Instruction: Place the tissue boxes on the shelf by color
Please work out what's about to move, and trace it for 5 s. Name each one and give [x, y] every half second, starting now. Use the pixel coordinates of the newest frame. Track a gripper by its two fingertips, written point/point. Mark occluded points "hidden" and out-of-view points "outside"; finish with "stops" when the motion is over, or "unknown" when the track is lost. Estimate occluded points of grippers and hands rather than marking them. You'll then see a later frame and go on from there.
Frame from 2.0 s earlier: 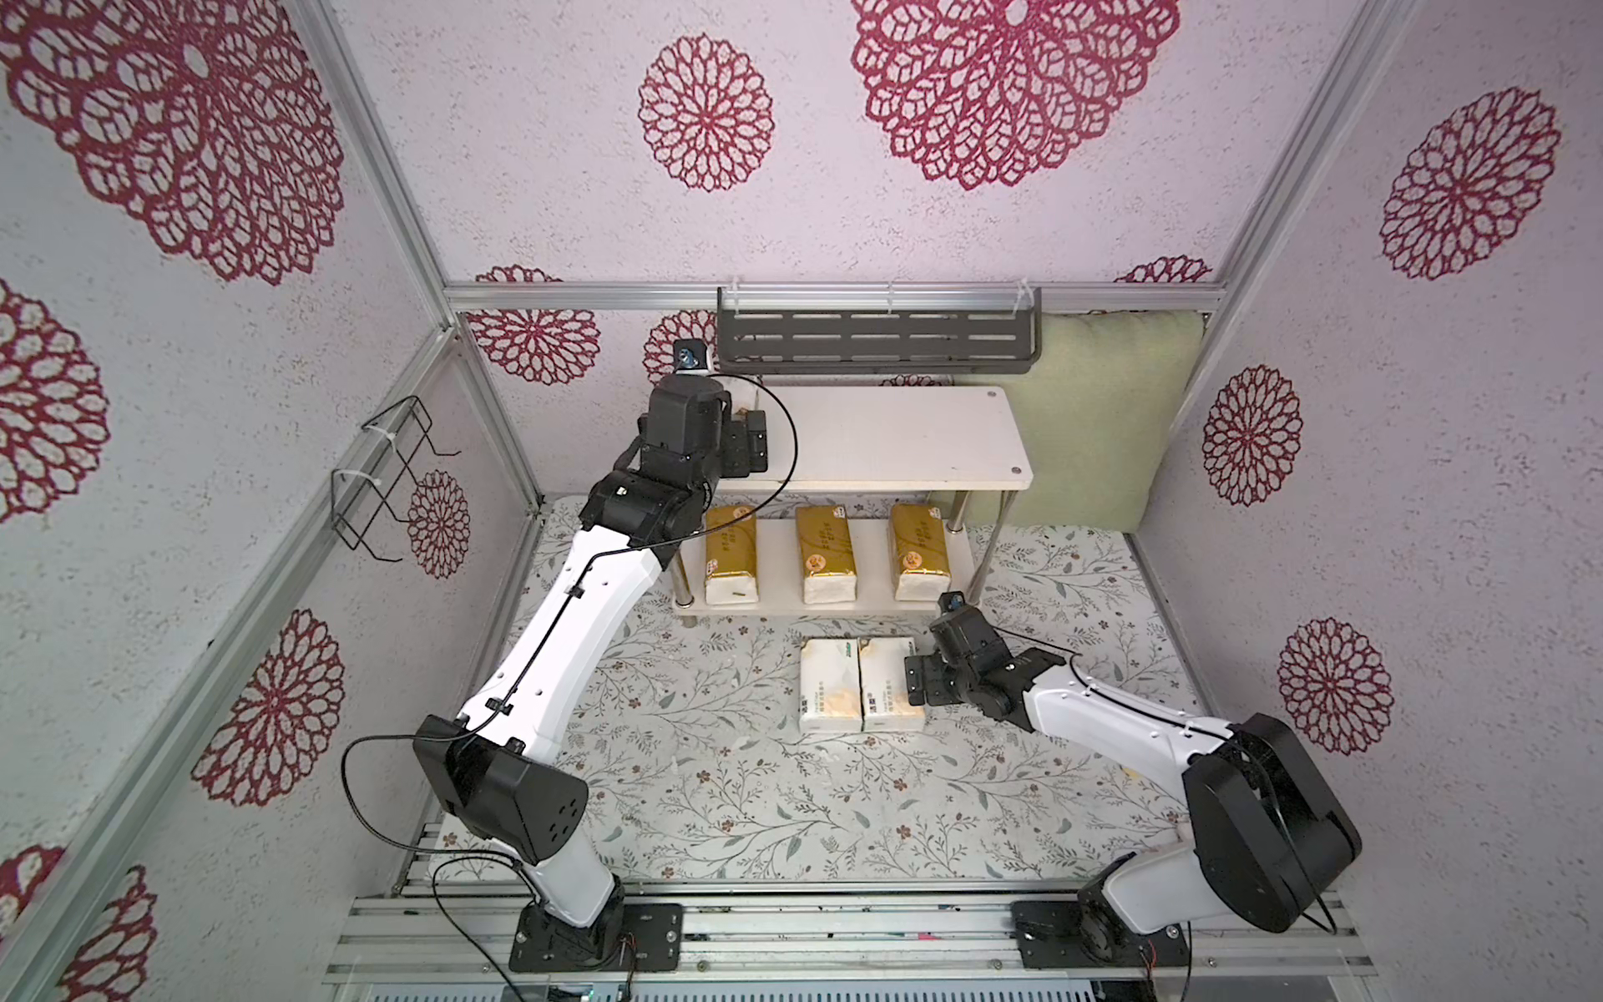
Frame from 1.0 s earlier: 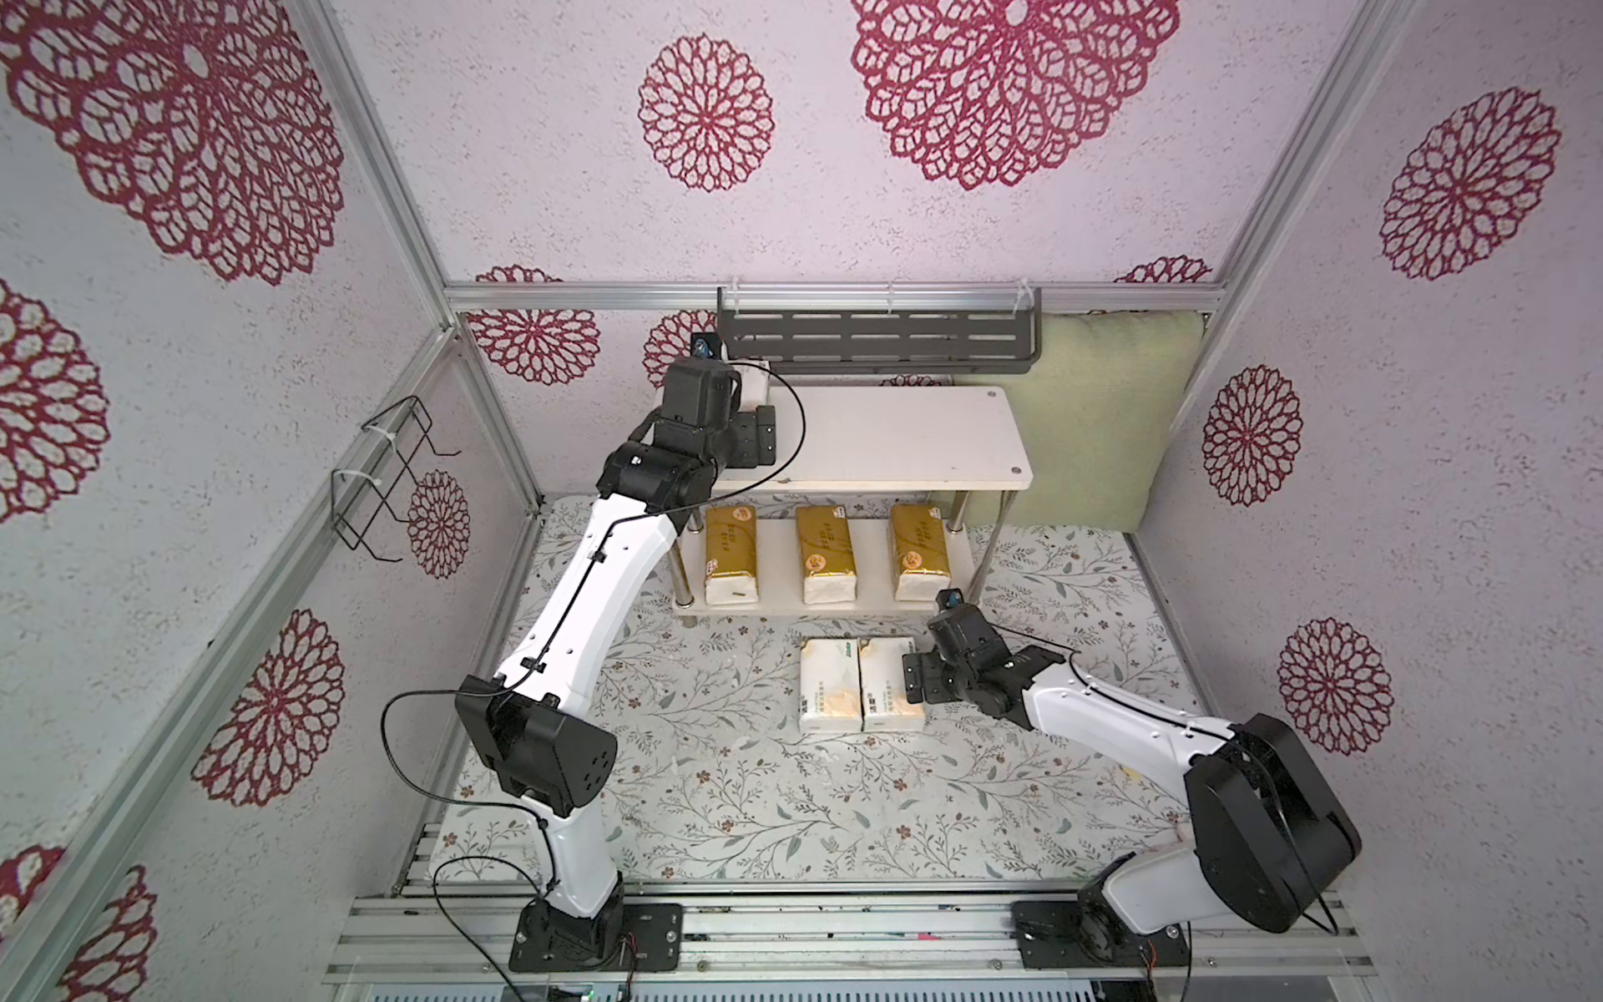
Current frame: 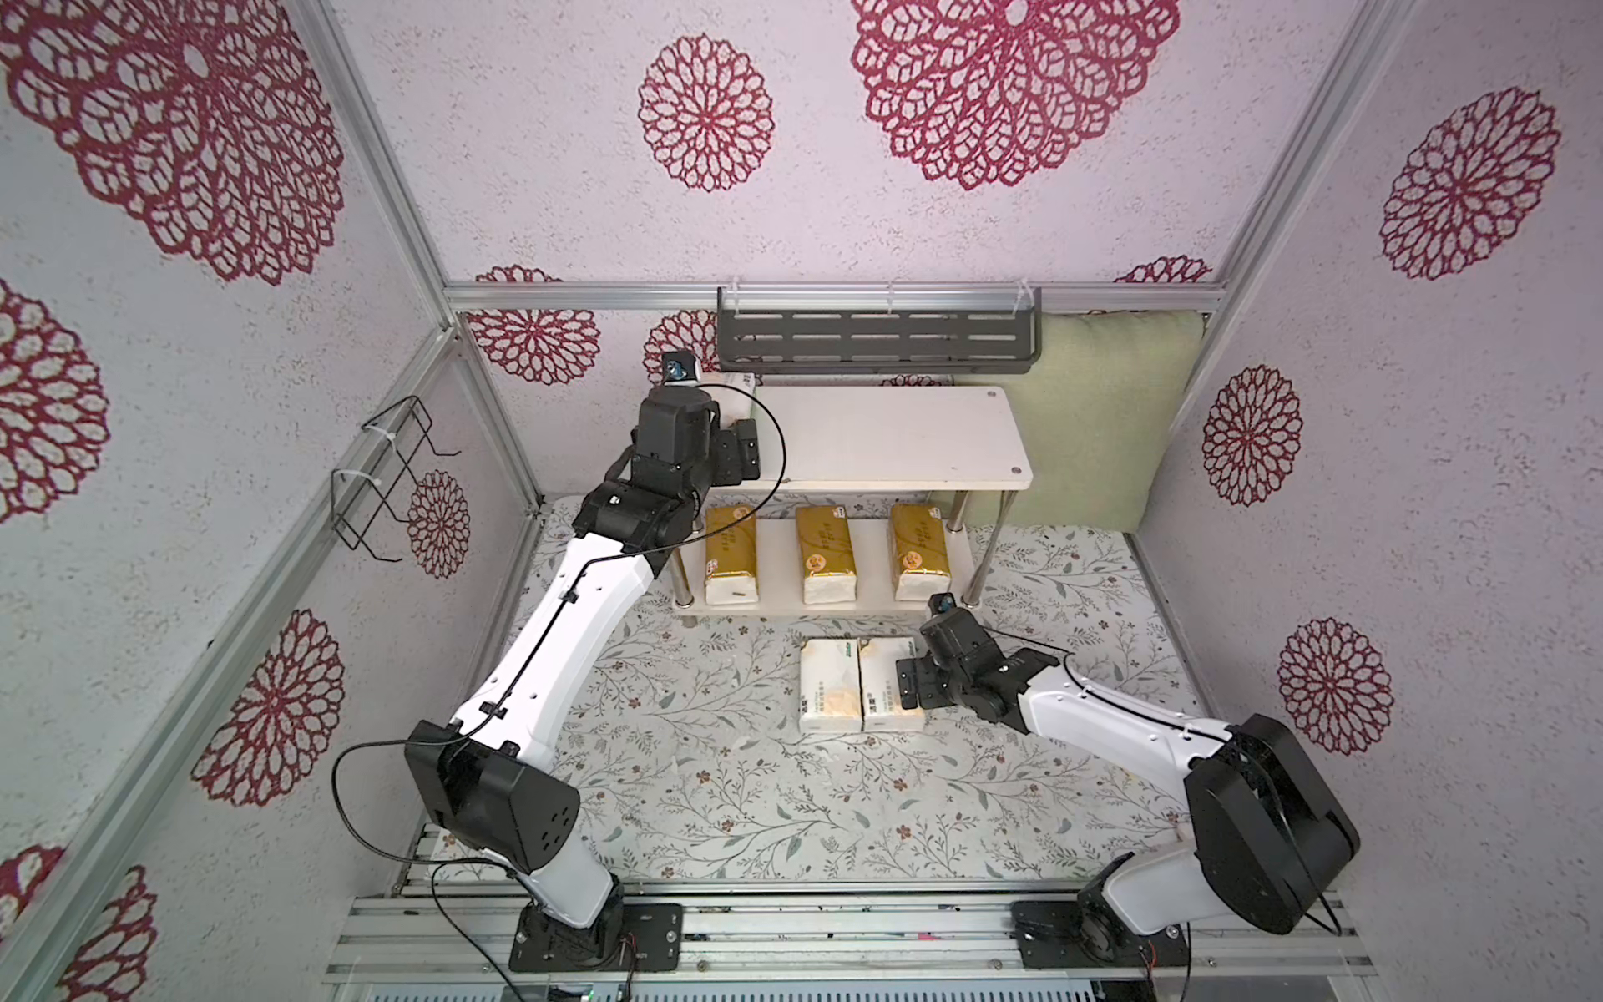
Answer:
robot's left gripper: [674, 435]/[746, 428] [670, 419]/[742, 408] [678, 435]/[748, 424] [677, 437]/[746, 425] [678, 440]/[747, 427] [678, 442]/[746, 428] [678, 445]/[745, 431] [679, 443]/[746, 429] [669, 431]/[740, 418] [641, 428]/[715, 414] [630, 456]/[707, 446]
robot's right gripper: [902, 680]/[963, 671] [852, 652]/[913, 630] [788, 569]/[846, 529] [765, 531]/[813, 491] [752, 496]/[787, 464] [746, 482]/[775, 458] [726, 461]/[758, 439] [727, 446]/[755, 430] [729, 445]/[758, 429] [733, 464]/[780, 438] [771, 498]/[822, 469]

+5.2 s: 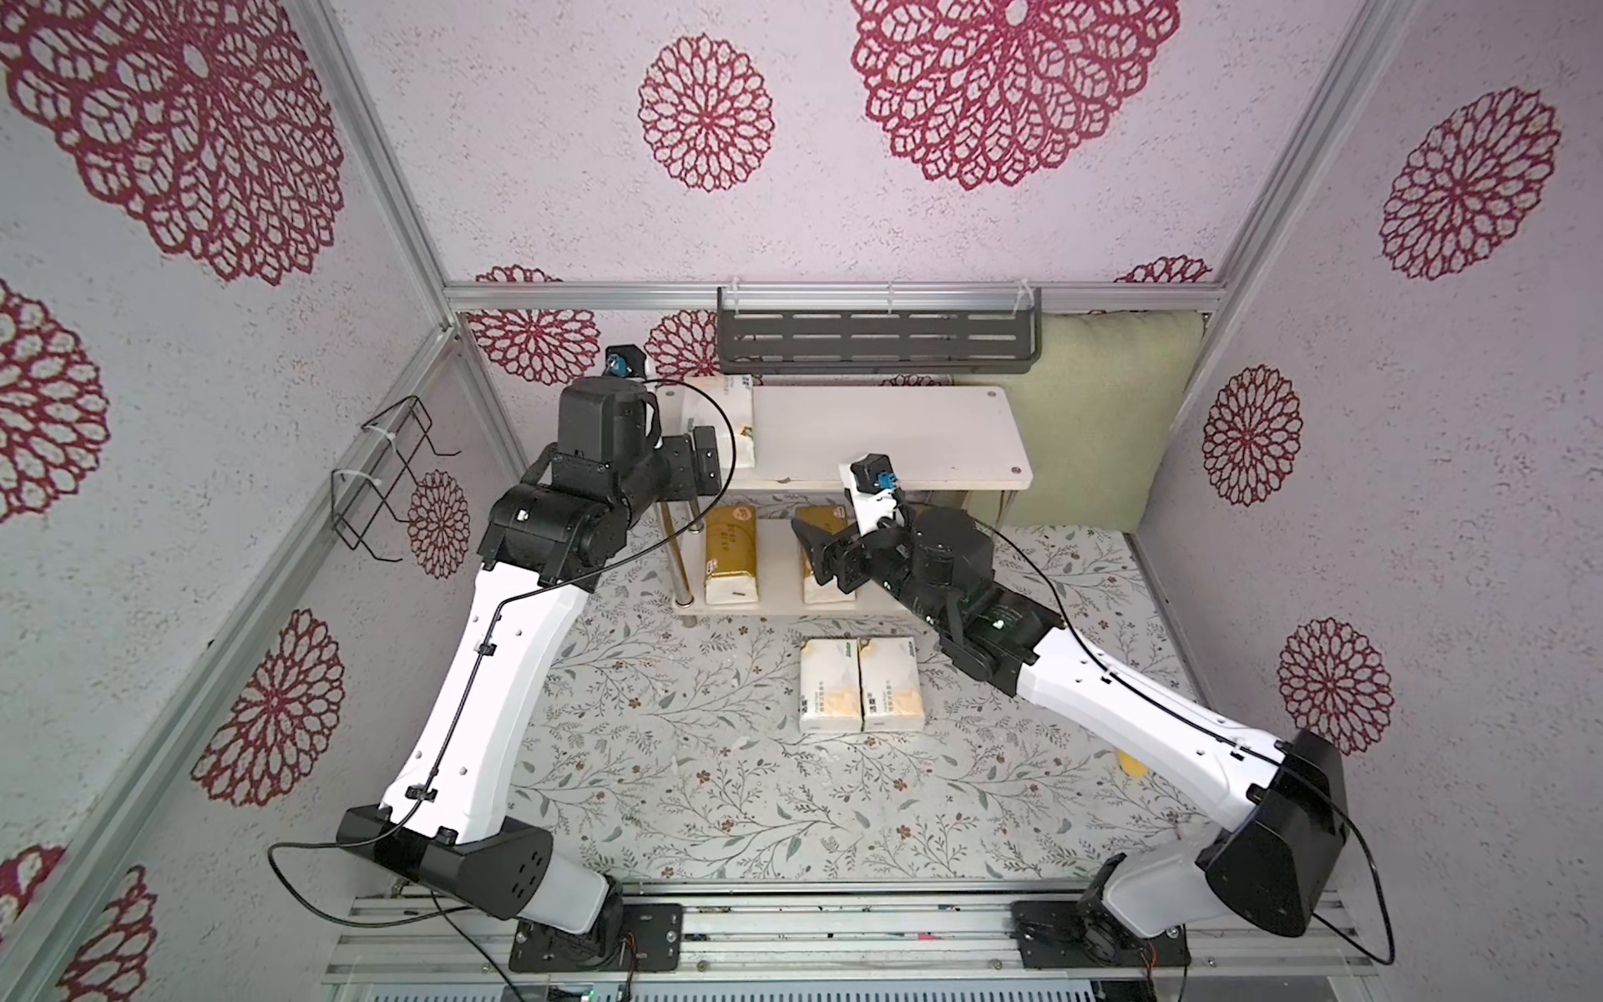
robot's left gripper: [634, 449]/[712, 443] [638, 456]/[715, 462] [642, 451]/[716, 456] [643, 448]/[716, 452] [646, 446]/[718, 450] [634, 462]/[711, 463] [676, 570]/[753, 569] [737, 651]/[806, 647] [766, 682]/[830, 677] [785, 698]/[846, 694] [804, 689]/[864, 687]
robot's right gripper: [794, 523]/[846, 492] [805, 598]/[852, 568] [810, 616]/[857, 588] [809, 617]/[856, 589] [807, 618]/[854, 590] [806, 615]/[855, 586] [833, 644]/[888, 614] [888, 689]/[946, 671] [898, 692]/[957, 679] [901, 706]/[960, 697] [900, 704]/[959, 696]

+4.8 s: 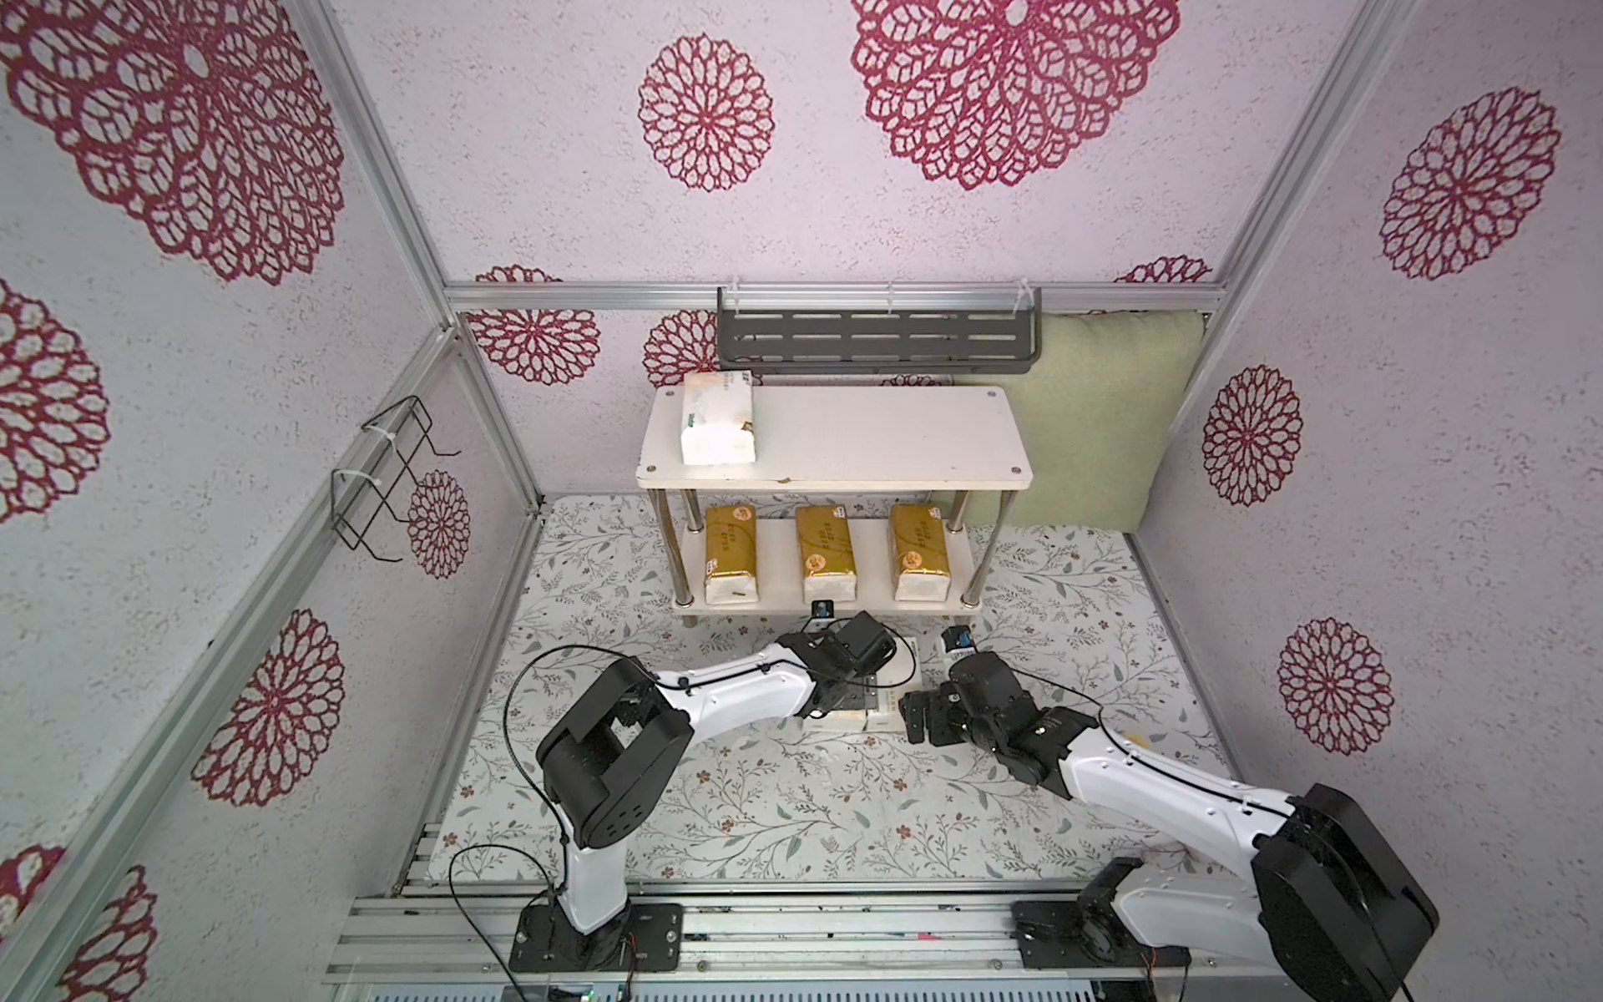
robot's left gripper: [798, 690]/[859, 687] [804, 690]/[864, 687] [793, 693]/[855, 695] [803, 694]/[866, 699] [806, 700]/[867, 708] [797, 703]/[858, 711] [795, 697]/[857, 706] [791, 710]/[852, 718] [790, 715]/[851, 722] stops

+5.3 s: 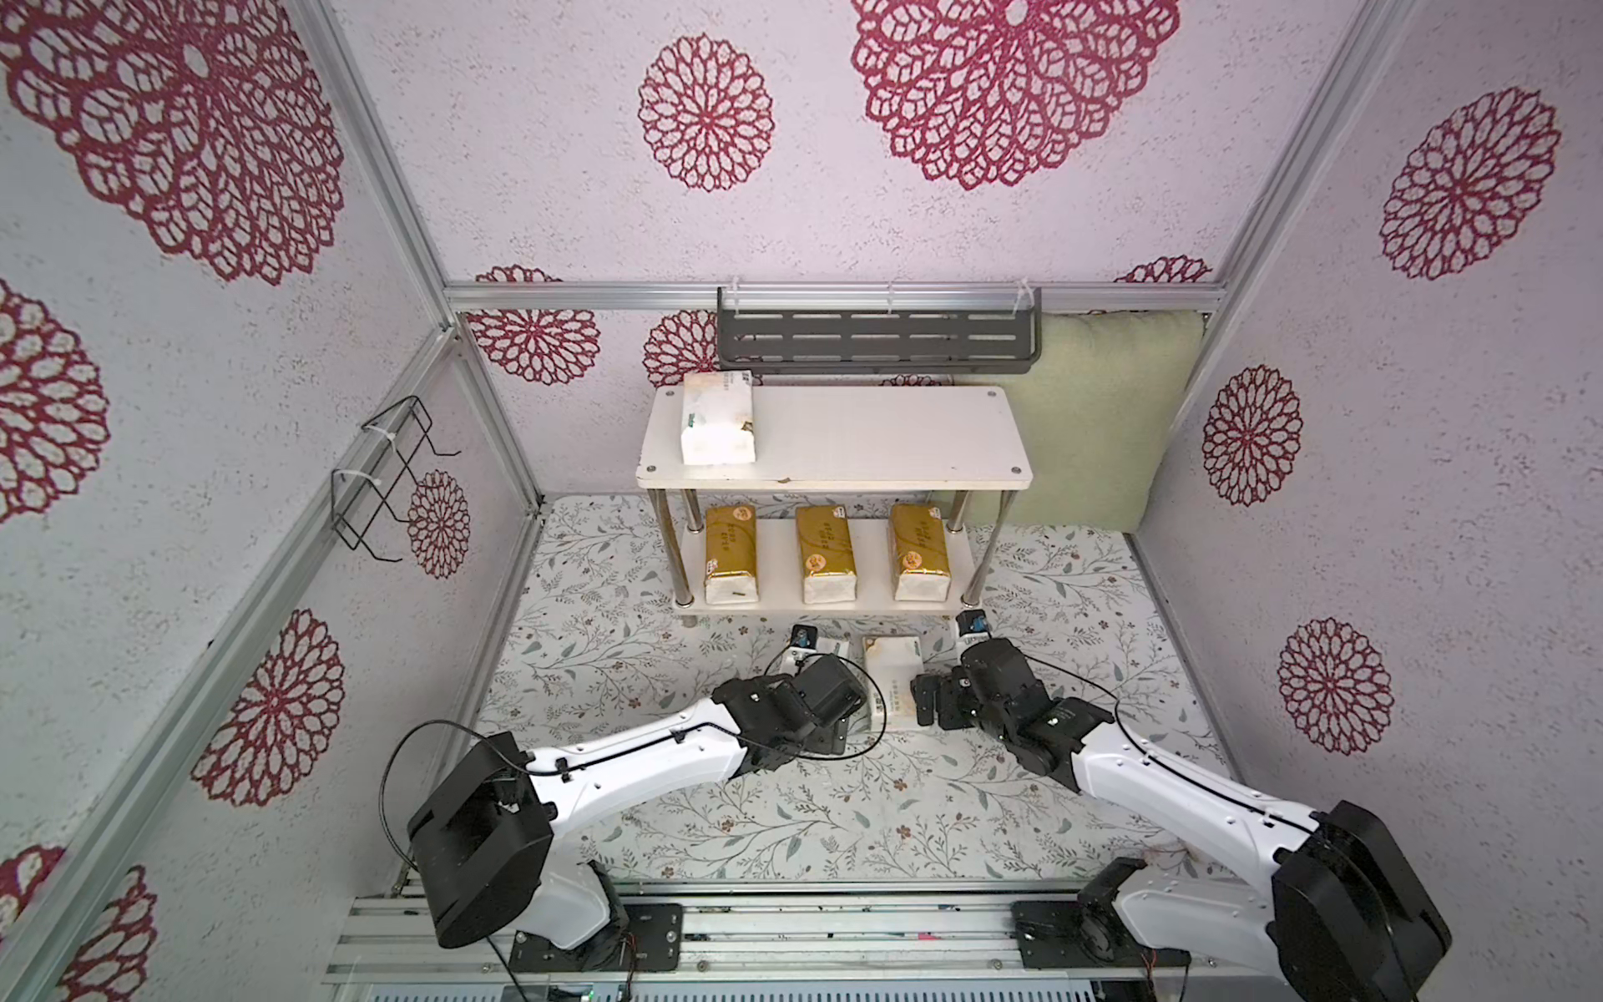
white tissue pack: [822, 681] [829, 631] [848, 556] [860, 476] [858, 421] [847, 417] [842, 421] stops
robot's left gripper: [775, 710]/[835, 718] [781, 671]/[845, 679] [797, 601]/[867, 613] [830, 514]/[903, 529] [805, 450]/[875, 452] [799, 446]/[871, 443] [802, 441]/[874, 434] [793, 426]/[868, 416] stops
robot's right gripper: [913, 686]/[974, 680] [922, 683]/[983, 679] [921, 676]/[982, 671] [921, 674]/[983, 669] [922, 677]/[983, 672] [918, 679]/[978, 674] [906, 670]/[966, 660] [874, 596]/[931, 574] [862, 536]/[920, 507] [848, 473]/[906, 449] [843, 467]/[899, 445]

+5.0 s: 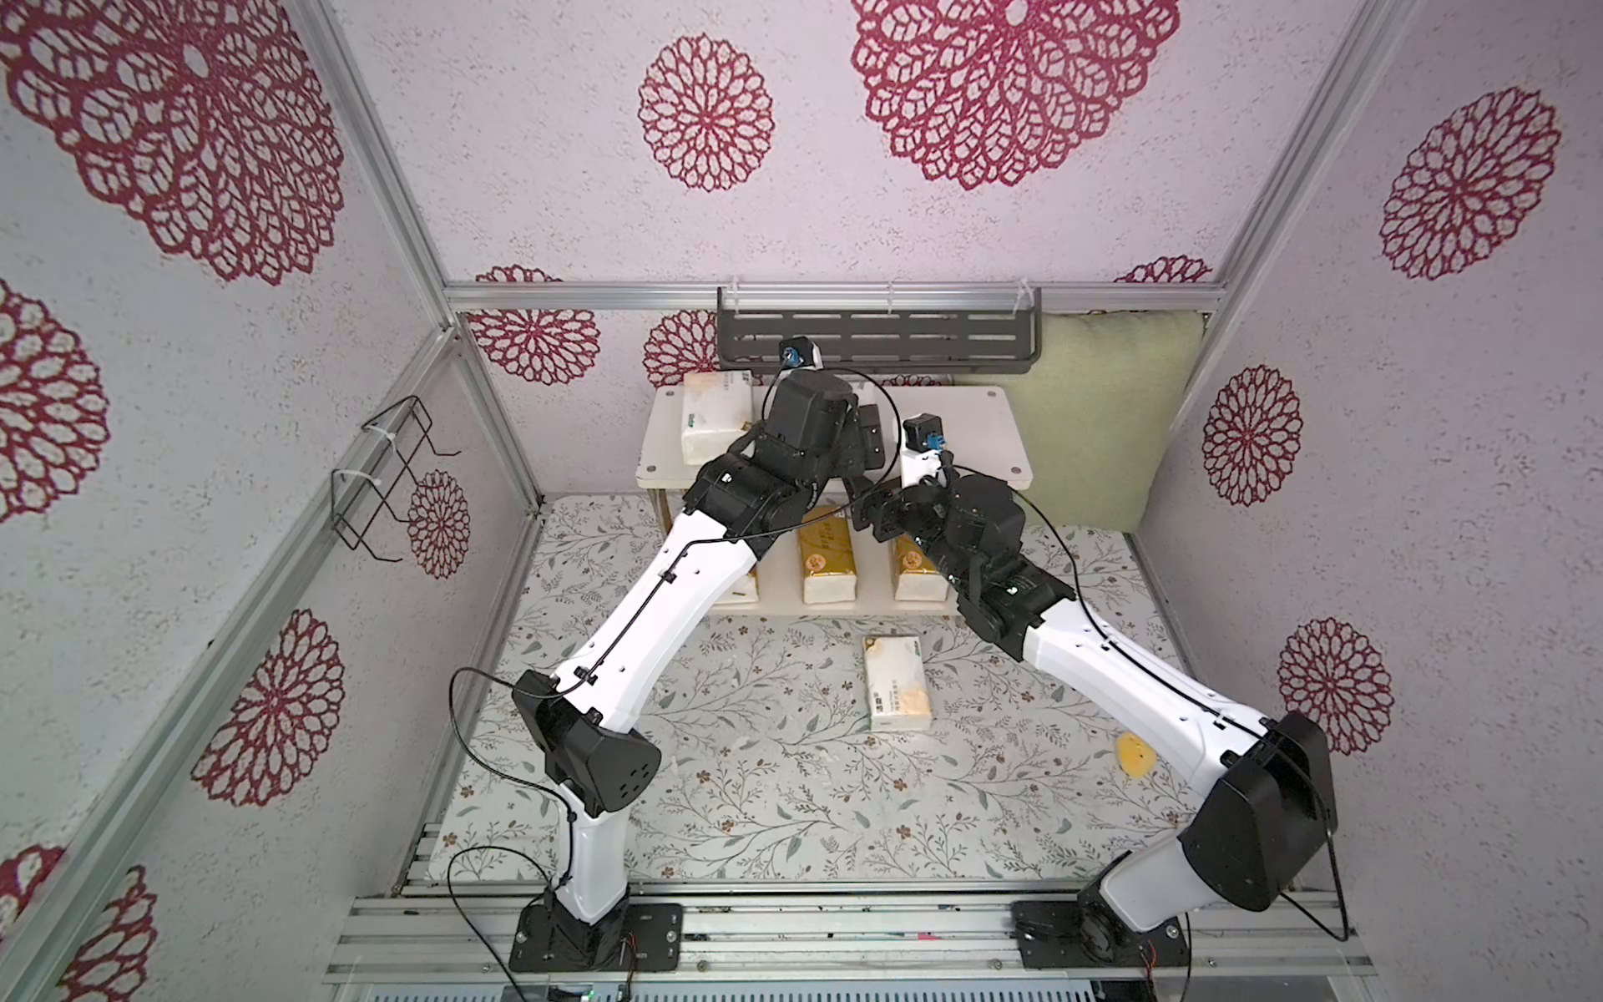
robot's left gripper: [795, 431]/[868, 418] [797, 431]/[869, 419] [793, 421]/[865, 408] [788, 422]/[861, 410] [763, 446]/[842, 441] [717, 555]/[794, 560] [700, 614]/[772, 614] [670, 648]/[740, 640] [643, 676]/[711, 660] [615, 691]/[681, 666] [624, 694]/[688, 666]
robot's right gripper: [843, 467]/[899, 445] [848, 460]/[900, 443] [848, 454]/[900, 439] [852, 457]/[905, 442] [865, 465]/[925, 447] [865, 478]/[932, 455] [877, 485]/[939, 465] [888, 509]/[949, 488] [895, 578]/[953, 558] [896, 656]/[955, 641] [879, 696]/[937, 683]

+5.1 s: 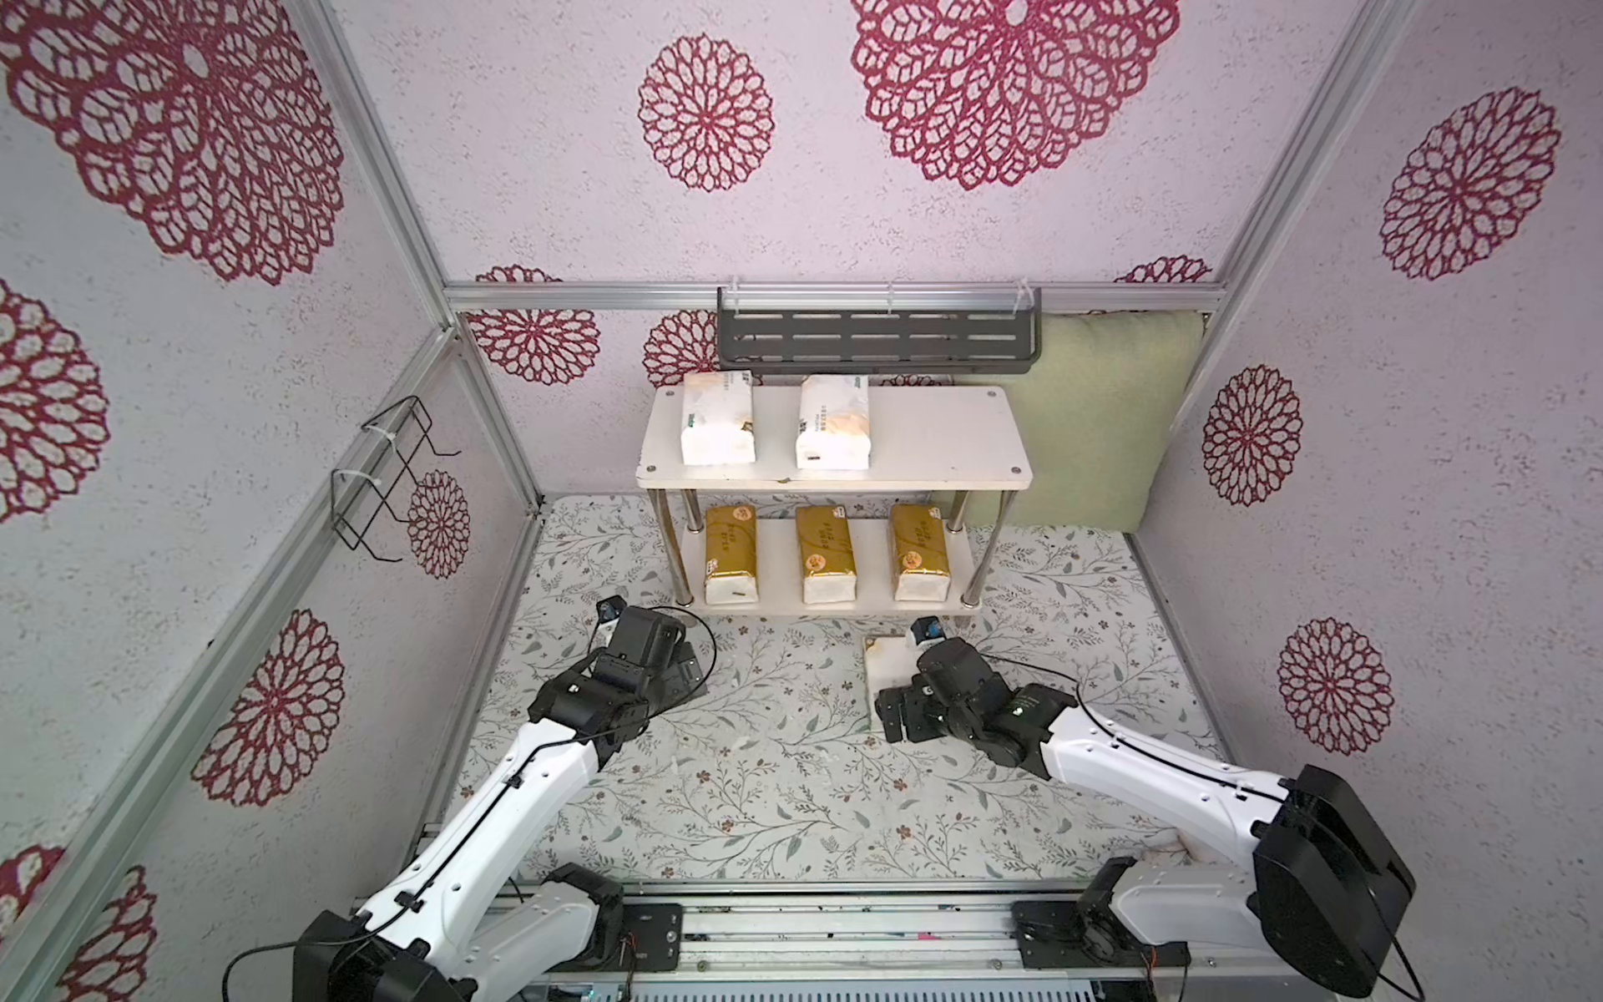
white tissue pack: [897, 684] [894, 681] [892, 679] [892, 679] [890, 676] [902, 671] [929, 639] [961, 518] [973, 440] [956, 426] [940, 411]
robot's right gripper: [877, 707]/[936, 695] [867, 712]/[927, 704] [867, 708]/[929, 703] [865, 708]/[925, 703] [869, 705]/[922, 700] [890, 710]/[939, 699] [919, 682]/[971, 667] [943, 578]/[1004, 563] [948, 461]/[1008, 453] [923, 428]/[979, 422] [919, 435]/[979, 430]

